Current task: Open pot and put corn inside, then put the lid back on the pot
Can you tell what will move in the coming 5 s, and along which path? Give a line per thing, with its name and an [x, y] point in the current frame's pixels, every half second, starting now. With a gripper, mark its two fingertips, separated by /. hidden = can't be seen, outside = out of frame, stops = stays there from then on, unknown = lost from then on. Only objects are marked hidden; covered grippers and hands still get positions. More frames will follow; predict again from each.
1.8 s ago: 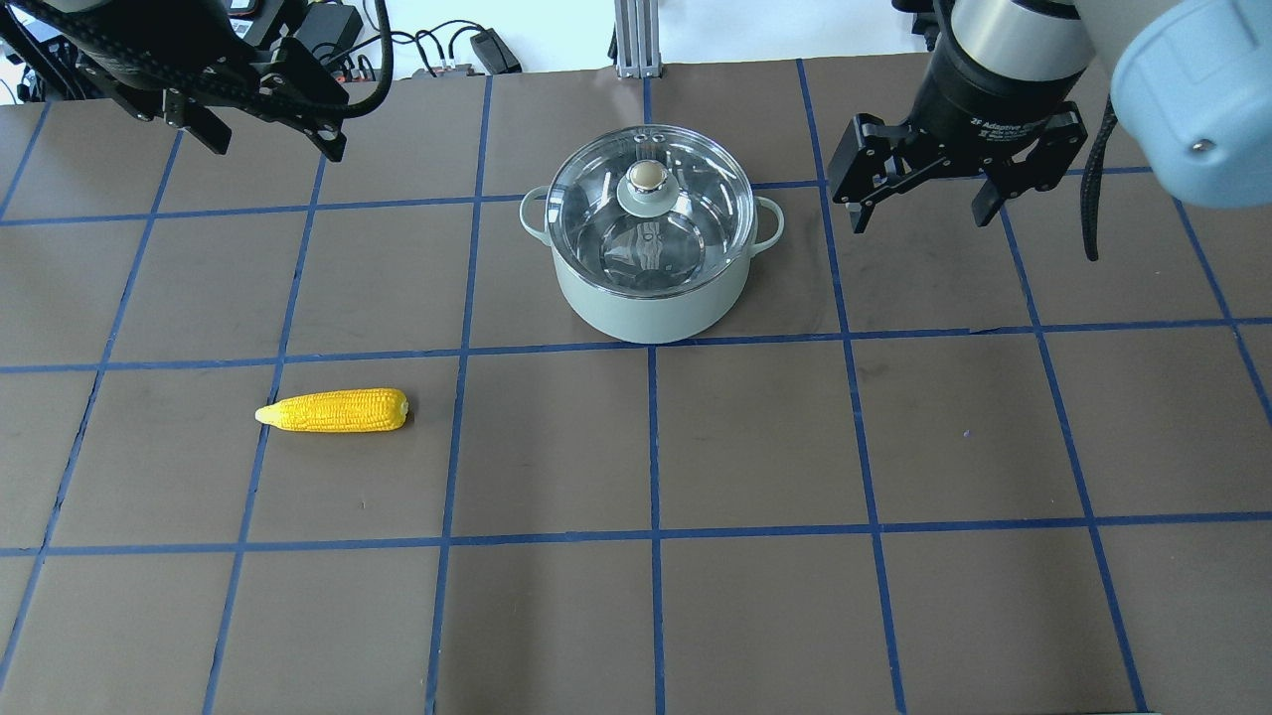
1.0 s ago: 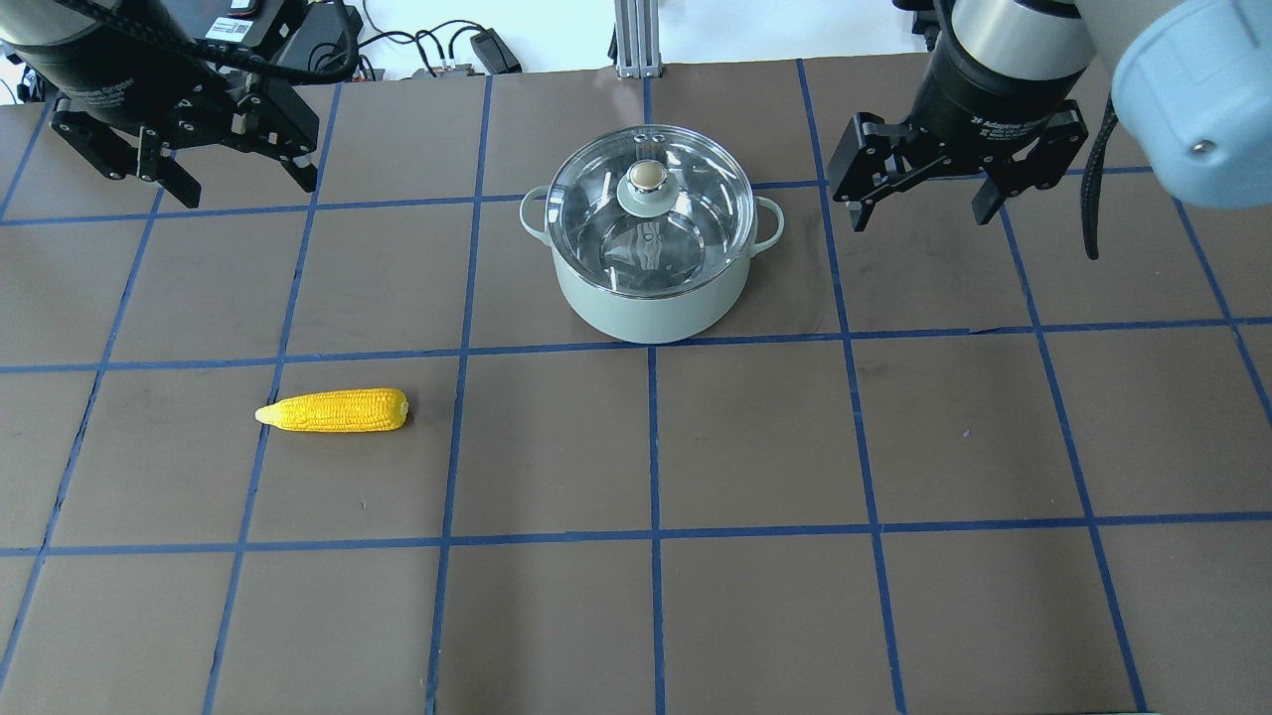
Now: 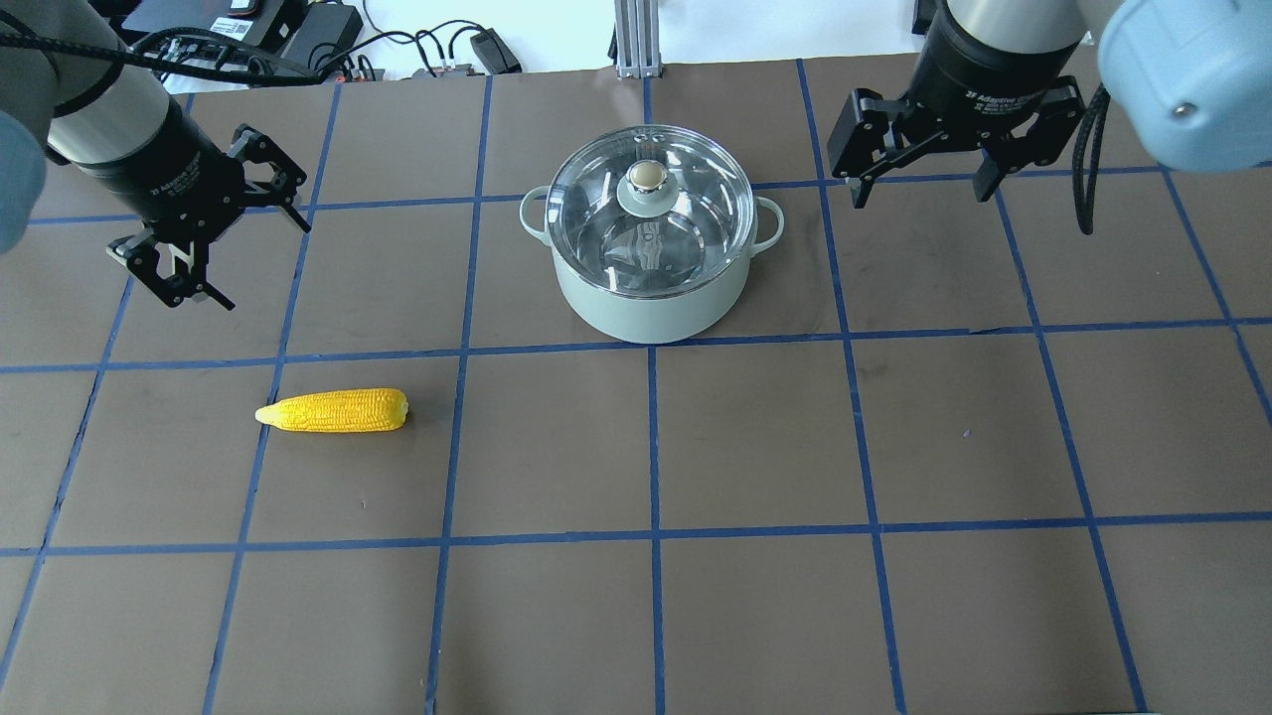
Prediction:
robot's left gripper: [241, 313]/[304, 242] [252, 342]/[296, 272] [292, 370]/[326, 305] [317, 386]/[341, 323] [315, 400]/[338, 337] [316, 411]/[334, 348] [339, 419]/[354, 357] [346, 431]/[361, 369] [350, 427]/[362, 378] [354, 417]/[361, 387] [352, 405]/[357, 383]
robot's right gripper: [865, 178]/[978, 171] [775, 131]/[876, 132] [635, 165]/[719, 176] [614, 179]/[692, 189] [617, 188]/[692, 195] [630, 190]/[678, 194] [632, 187]/[674, 190] [624, 183]/[684, 188] [631, 171]/[683, 176] stops

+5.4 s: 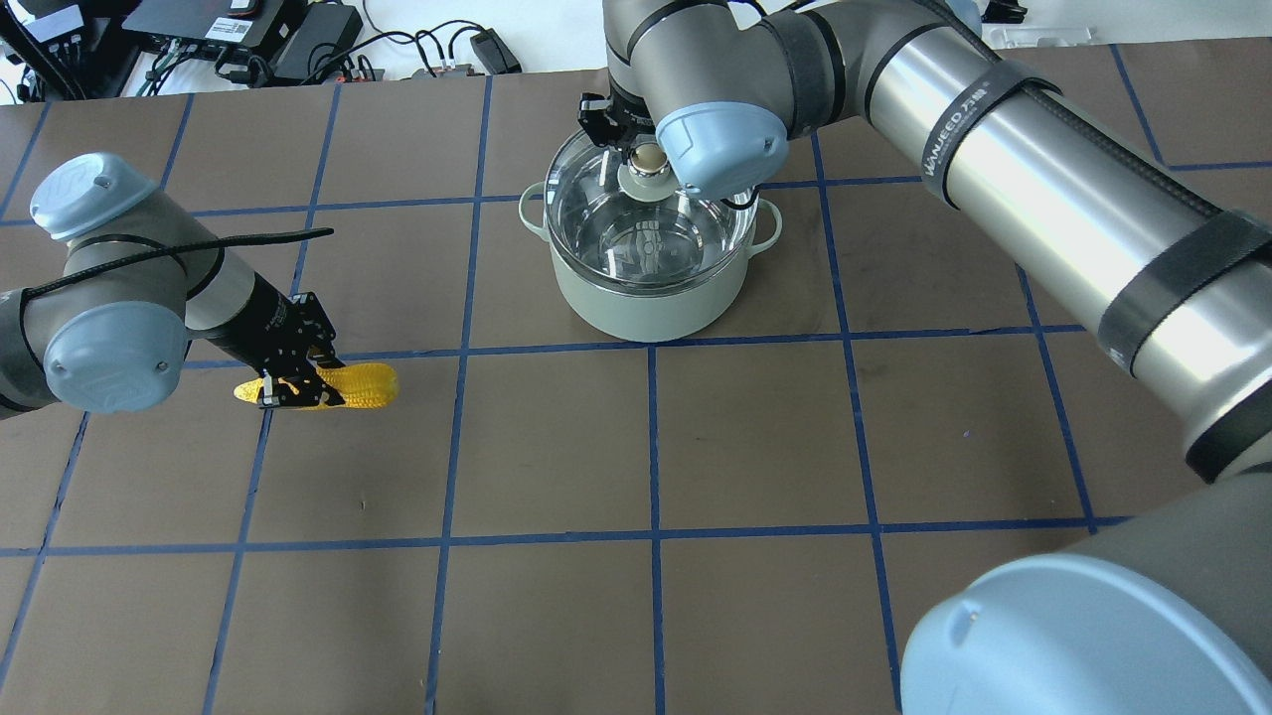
yellow corn cob: [320, 387] [356, 348] [419, 306] [522, 168] [578, 144] [617, 144] [635, 163] [646, 180] [648, 187] [646, 204] [649, 229]
glass pot lid with knob: [650, 199] [771, 169] [865, 221] [919, 255] [931, 257] [936, 256] [935, 256] [930, 256] stops
robot's left gripper: [342, 401]/[347, 378] [358, 365]/[362, 341] [461, 304]/[463, 278] [541, 185]/[542, 156] [605, 135]/[606, 106] [637, 157]/[638, 130] [657, 178]/[658, 153] [667, 192]/[666, 168] [668, 195]/[667, 172] [666, 215]/[665, 190] [662, 237]/[659, 170]
robot's right gripper: [636, 155]/[678, 159] [743, 103]/[795, 107] [857, 186]/[917, 185] [891, 198]/[951, 195] [903, 196]/[964, 193] [903, 195]/[965, 192] [902, 196]/[964, 193] stops

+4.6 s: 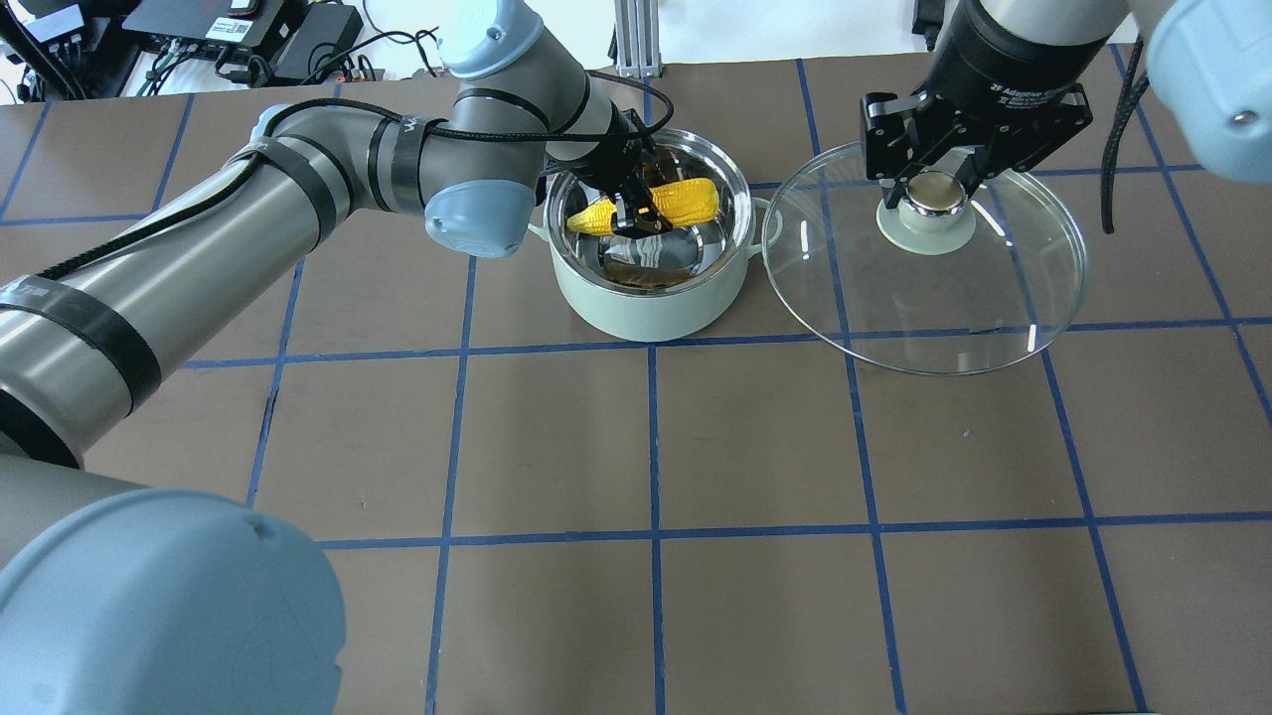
yellow corn cob: [646, 209] [650, 234] [653, 246] stops
glass pot lid with knob: [924, 256] [924, 256] [905, 229] [813, 196] [699, 195] [650, 206] [645, 209] [644, 213] [644, 214] [646, 211] [648, 202]
robot's left gripper: [665, 223]/[664, 189] [662, 235]/[659, 167] [648, 211]/[660, 136] [506, 184]/[547, 112] [259, 185]/[344, 135] [131, 175]/[250, 145] [194, 171]/[305, 142] [242, 183]/[346, 157] [251, 185]/[353, 161] [245, 182]/[350, 159] [256, 184]/[362, 163]
robot's right gripper: [894, 195]/[955, 192] [894, 196]/[955, 193] [886, 171]/[946, 169] [777, 136]/[830, 138] [677, 142]/[723, 144] [629, 169]/[671, 172] [631, 170]/[672, 174] [631, 175]/[672, 179] [631, 179]/[672, 183] [633, 177]/[674, 180] [634, 158]/[674, 162]

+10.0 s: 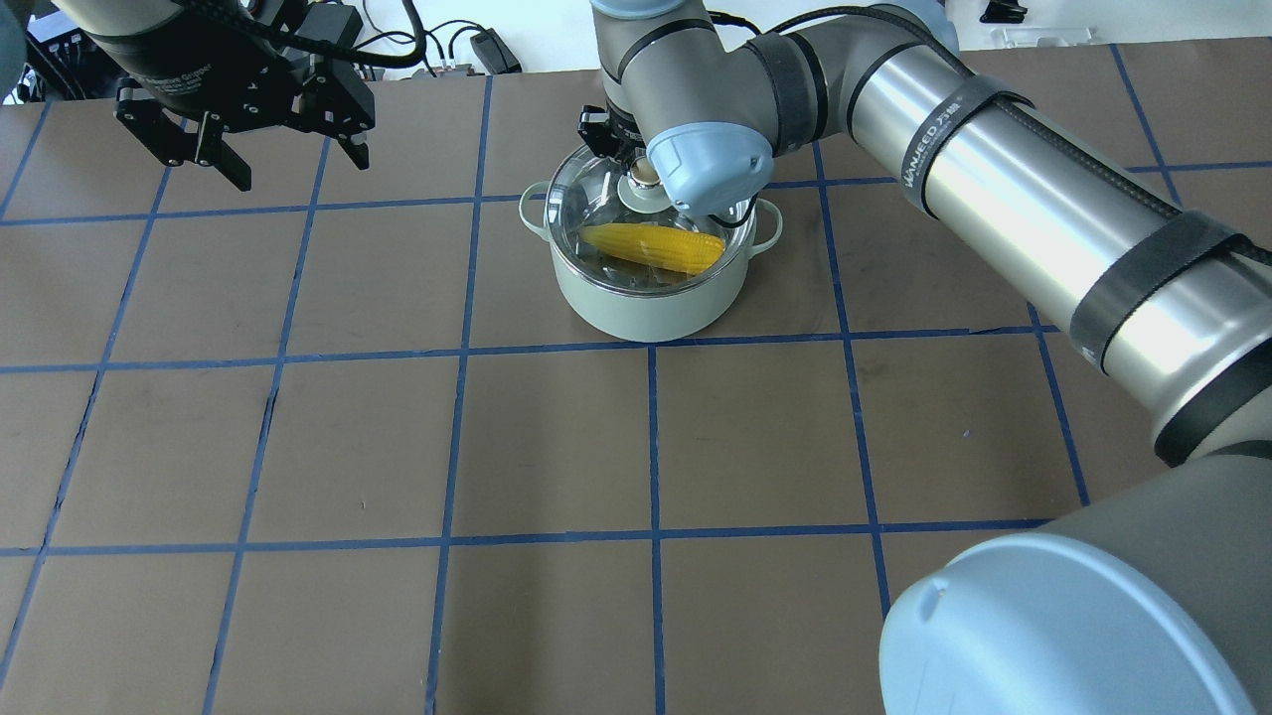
robot's right gripper: [637, 168]/[677, 174] [637, 169]/[677, 174] [637, 168]/[677, 173] [637, 170]/[677, 176] [637, 176]/[680, 181] [625, 148]/[704, 155] [720, 164]/[821, 172] [826, 249]/[945, 252] [843, 236]/[962, 234] [857, 211]/[974, 217] [866, 210]/[983, 215]

